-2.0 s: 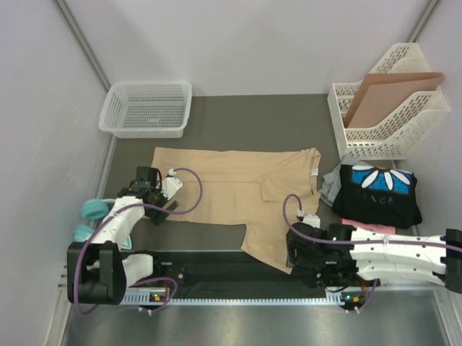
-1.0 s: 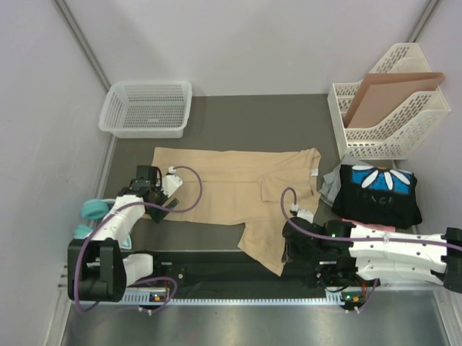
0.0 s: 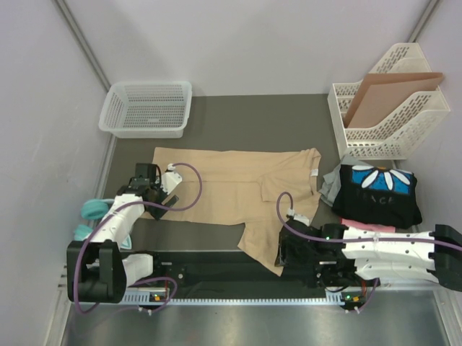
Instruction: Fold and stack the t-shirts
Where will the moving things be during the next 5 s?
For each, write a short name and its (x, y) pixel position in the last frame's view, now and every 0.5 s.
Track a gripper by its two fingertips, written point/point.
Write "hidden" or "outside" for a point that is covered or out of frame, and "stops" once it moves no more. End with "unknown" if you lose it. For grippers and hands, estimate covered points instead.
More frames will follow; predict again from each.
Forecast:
robot's left gripper: (143, 196)/(159, 212) (143, 199)/(160, 216) (145, 212)/(160, 229) (147, 206)/(161, 223) (156, 216)/(159, 219) (158, 211)/(158, 211) (155, 201)/(157, 203) (153, 215)/(161, 227) (158, 220)/(165, 232) (158, 221)/(162, 227) (161, 219)/(161, 220)
robot's right gripper: (276, 263)/(286, 264) (277, 264)/(279, 264) (286, 259)/(287, 259) (290, 258)/(290, 258) (291, 252)/(291, 252) (294, 248)/(294, 248) (303, 244)/(303, 244) (312, 244)/(313, 244) (311, 246)/(311, 246) (314, 246)/(314, 246) (314, 241)/(315, 241)

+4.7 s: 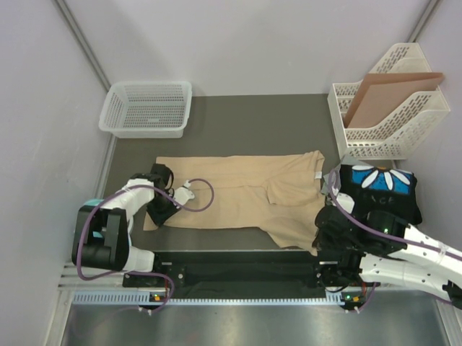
tan t-shirt: (240, 195) (241, 196) (242, 197) (243, 191) (242, 187) stops
robot's left gripper: (160, 223)/(161, 226) (159, 222)/(160, 223) (157, 225)/(157, 226) (162, 192)/(163, 193) (162, 183)/(162, 184) (166, 175)/(166, 176) (157, 153)/(167, 173) (162, 171)/(172, 193) (152, 180)/(162, 200) (153, 172)/(165, 191) (142, 187)/(153, 206)
robot's right gripper: (314, 243)/(314, 243) (315, 241)/(315, 241) (315, 239)/(315, 239) (321, 222)/(321, 223) (322, 202)/(322, 202) (322, 192)/(322, 192) (321, 189)/(321, 189) (304, 162)/(314, 163) (302, 153)/(321, 155) (291, 201)/(309, 204) (302, 204)/(320, 207)

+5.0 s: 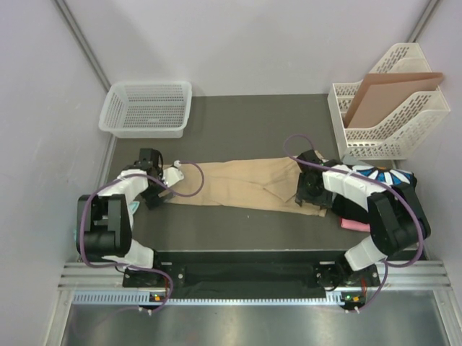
robot's left gripper: (141, 186)/(152, 206) (132, 177)/(144, 196) (162, 165)/(174, 184) (163, 175)/(176, 192) (159, 178)/(172, 196) (155, 177)/(167, 196) (154, 177)/(166, 196) (154, 177)/(166, 196) stops
robot's right gripper: (303, 204)/(321, 207) (307, 194)/(325, 197) (273, 198)/(291, 199) (273, 203)/(288, 204) (275, 192)/(283, 193) (280, 187)/(280, 187) (279, 188)/(285, 188) (284, 193)/(284, 193) (276, 166)/(277, 166) (271, 170)/(285, 171) (289, 148)/(309, 151)

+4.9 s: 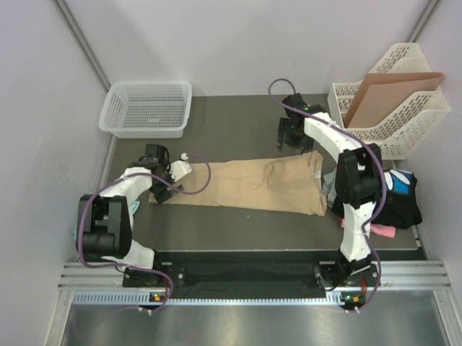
tan t-shirt: (244, 185) (244, 185) (244, 185) (244, 185) (244, 185) (244, 185) (242, 186) (225, 186) (235, 186) (241, 186) (241, 186)
robot's left gripper: (151, 179)/(163, 198) (146, 170)/(161, 187) (143, 174)/(161, 184) (147, 181)/(164, 185) (150, 181)/(162, 184) (161, 184)/(168, 186) (163, 187)/(163, 187) (138, 183)/(138, 183) (186, 176)/(186, 176) (208, 175)/(208, 175) (213, 174)/(229, 183)
robot's right gripper: (282, 149)/(301, 152) (286, 170)/(306, 174) (290, 173)/(309, 178) (291, 174)/(310, 178) stops

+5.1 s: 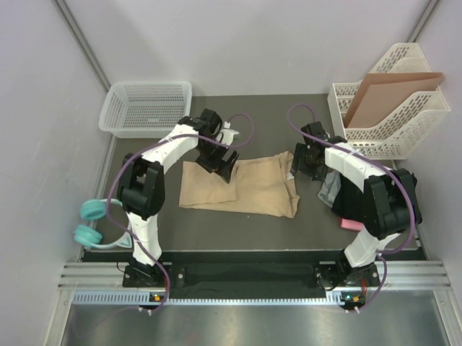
tan t-shirt: (241, 186) (241, 186) (241, 186) (241, 186) (213, 187) (207, 185) (223, 186) (228, 186) stops
robot's left gripper: (212, 172)/(229, 181) (171, 180)/(189, 184) (177, 187)/(194, 191) (188, 188)/(190, 188) (159, 188)/(160, 188) (164, 170)/(166, 171) (204, 170)/(205, 170) (231, 182)/(232, 183) (245, 177)/(261, 189) (172, 149)/(190, 147) (168, 167)/(187, 167)
robot's right gripper: (294, 175)/(312, 179) (295, 174)/(313, 179) (295, 176)/(313, 180) (295, 176)/(313, 180) (296, 173)/(314, 177) (297, 172)/(315, 176) (298, 174)/(316, 178) (298, 176)/(316, 180) (299, 180)/(318, 184) (284, 174)/(303, 178) (229, 160)/(246, 162)

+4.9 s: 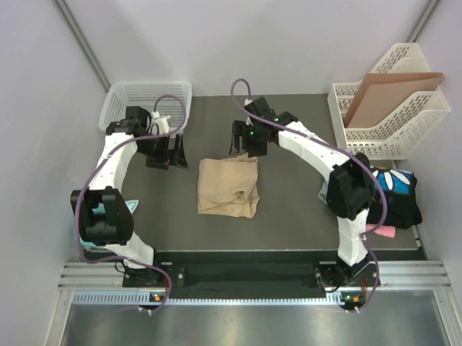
robot's left gripper: (169, 168)/(188, 167) (166, 167)/(186, 167) (164, 167)/(184, 167) (159, 164)/(180, 166) (157, 166)/(179, 169) (159, 165)/(180, 168) (184, 165)/(202, 172) (201, 174)/(218, 182) (210, 186)/(225, 198) (210, 189)/(225, 201) (210, 189)/(224, 202)
robot's right gripper: (230, 155)/(247, 156) (235, 194)/(252, 194) (242, 189)/(260, 188) (213, 192)/(228, 195) (219, 203)/(233, 207) (208, 198)/(222, 202) (233, 171)/(247, 176) (256, 176)/(270, 182) (241, 175)/(253, 180) (222, 179)/(233, 184) (226, 186)/(226, 186)

